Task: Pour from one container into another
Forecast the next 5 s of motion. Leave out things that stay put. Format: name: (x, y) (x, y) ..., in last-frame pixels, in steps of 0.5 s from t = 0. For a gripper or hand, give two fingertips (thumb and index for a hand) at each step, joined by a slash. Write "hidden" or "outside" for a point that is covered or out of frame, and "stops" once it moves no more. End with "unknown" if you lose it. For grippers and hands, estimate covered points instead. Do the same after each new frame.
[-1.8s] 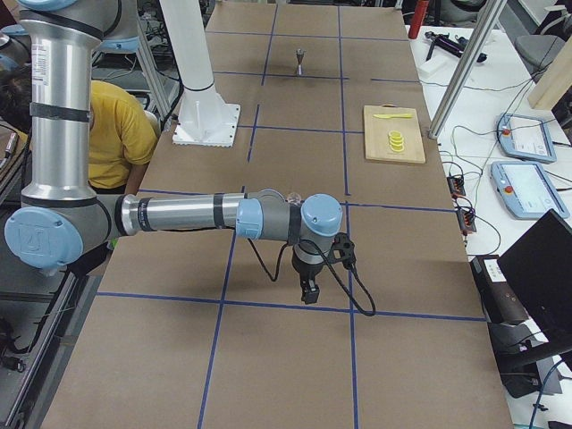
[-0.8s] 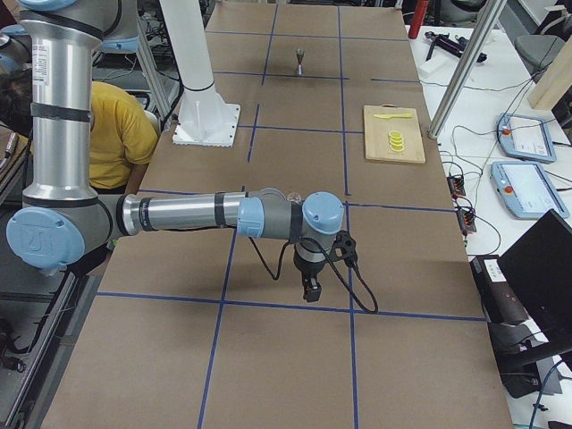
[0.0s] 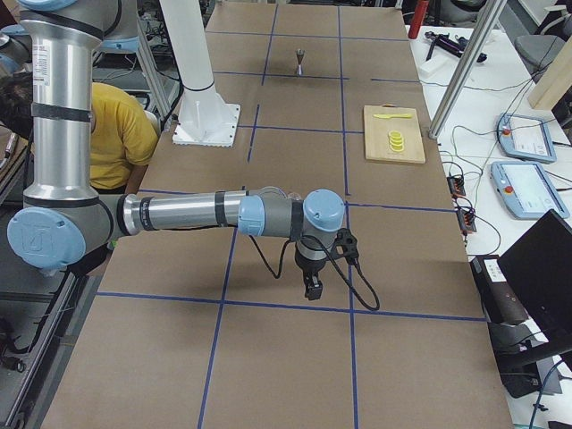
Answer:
robot's left gripper: outside outside/(334, 1) (337, 15)/(333, 22) (333, 33)/(329, 41) (322, 40)/(321, 48) (313, 42)/(312, 49) (306, 42)/(304, 51) (300, 47)/(298, 56) (298, 51)/(296, 60) (296, 54)/(294, 64) (297, 60)/(295, 68)

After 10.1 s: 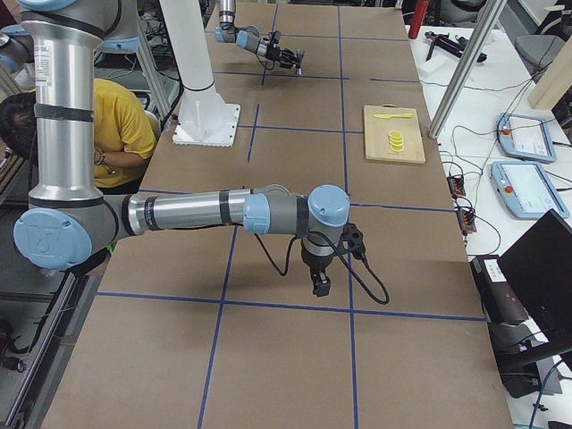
steel jigger: (299, 62) (299, 62) (300, 61) (301, 61) (302, 58) (301, 58) (300, 58) (300, 57) (298, 63) (296, 69) (295, 75)
robot's left gripper: (300, 66)/(299, 71) (300, 67)/(299, 70) (301, 67)/(300, 69) (302, 66)/(301, 68) (302, 64)/(302, 66) (303, 58)/(303, 60) (303, 57)/(302, 59) (301, 61)/(300, 64) (300, 66)/(297, 68) (298, 72)/(295, 75) (297, 81)/(294, 84)
robot's right gripper: (307, 262)/(316, 292) (307, 262)/(317, 291) (307, 263)/(316, 292) (306, 264)/(315, 293) (306, 264)/(315, 294) (307, 263)/(316, 292) (309, 263)/(319, 292) (311, 260)/(321, 289) (317, 256)/(332, 283) (319, 237)/(334, 262) (319, 206)/(327, 231)

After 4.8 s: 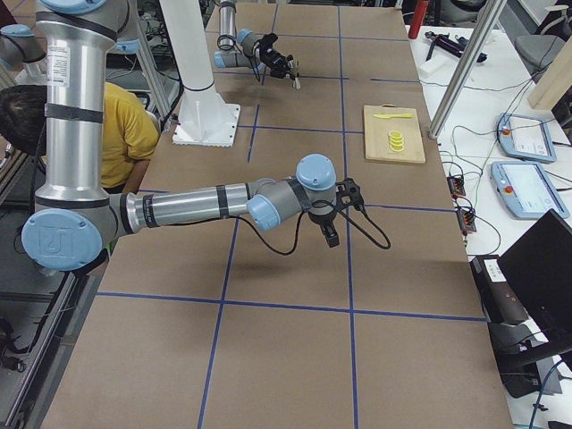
steel jigger: (295, 74) (295, 76) (297, 78) (301, 80) stops
robot's right gripper: (320, 215)/(331, 240) (311, 184)/(315, 207) (300, 172)/(301, 192) (291, 174)/(291, 192) (291, 185)/(289, 204) (291, 191)/(289, 209) (293, 193)/(291, 210) stops

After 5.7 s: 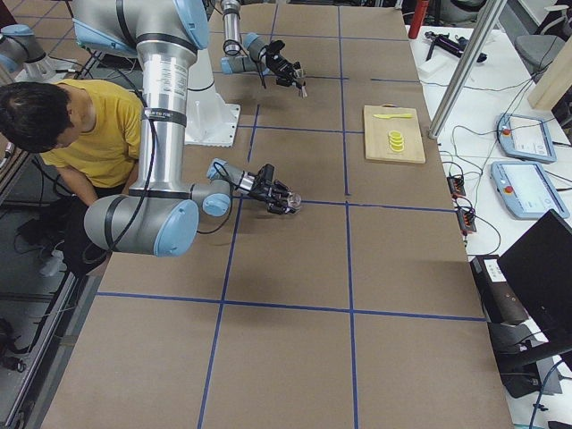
steel jigger: (302, 83) (302, 83) (302, 83) (301, 84) (300, 86) (301, 89) (301, 92) (300, 97) (299, 99) stops
small clear glass cup: (294, 203) (295, 200) (298, 188) (302, 160) (303, 139) (299, 122) (297, 109) (296, 98) (297, 93) (298, 90) (300, 88)
robot's left gripper: (304, 88)/(300, 91) (303, 88)/(300, 90) (303, 87)/(300, 90) (302, 88)/(299, 91) (302, 91)/(299, 94) (302, 94)/(299, 97) (303, 98)/(299, 100) (302, 102)/(298, 104) (301, 106)/(297, 108) stops
robot's right gripper: (296, 199)/(295, 213) (297, 202)/(297, 211) (302, 186)/(301, 196) (306, 160)/(306, 169) (307, 137)/(308, 146) (302, 121)/(304, 130) (297, 109)/(299, 118) (296, 100)/(298, 108) (297, 93)/(299, 100) (300, 92)/(302, 99) (303, 88)/(305, 93)

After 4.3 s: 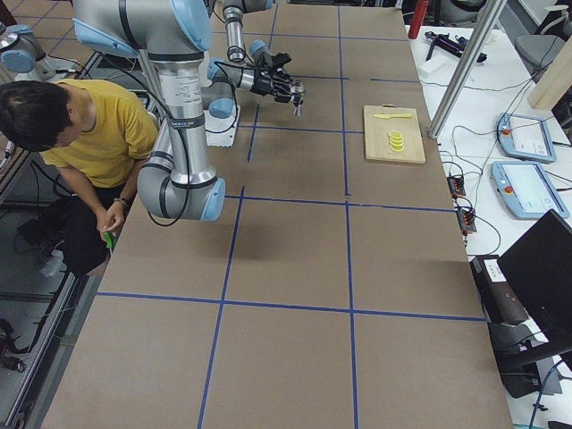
hand on the left: (109, 232)/(106, 240) (109, 232)/(106, 240) (108, 232)/(105, 239) (106, 232)/(103, 239) (105, 231)/(100, 238) (103, 231)/(97, 237) (103, 237)/(99, 243) stops
hand on the right: (105, 225)/(104, 231) (105, 225)/(104, 231) (104, 225)/(104, 230) (102, 222)/(103, 227) (99, 220)/(102, 225) (96, 217)/(101, 222) (89, 235)/(95, 240) (82, 252)/(89, 257) (82, 252)/(89, 257) (84, 249)/(90, 253) (85, 244)/(90, 248)

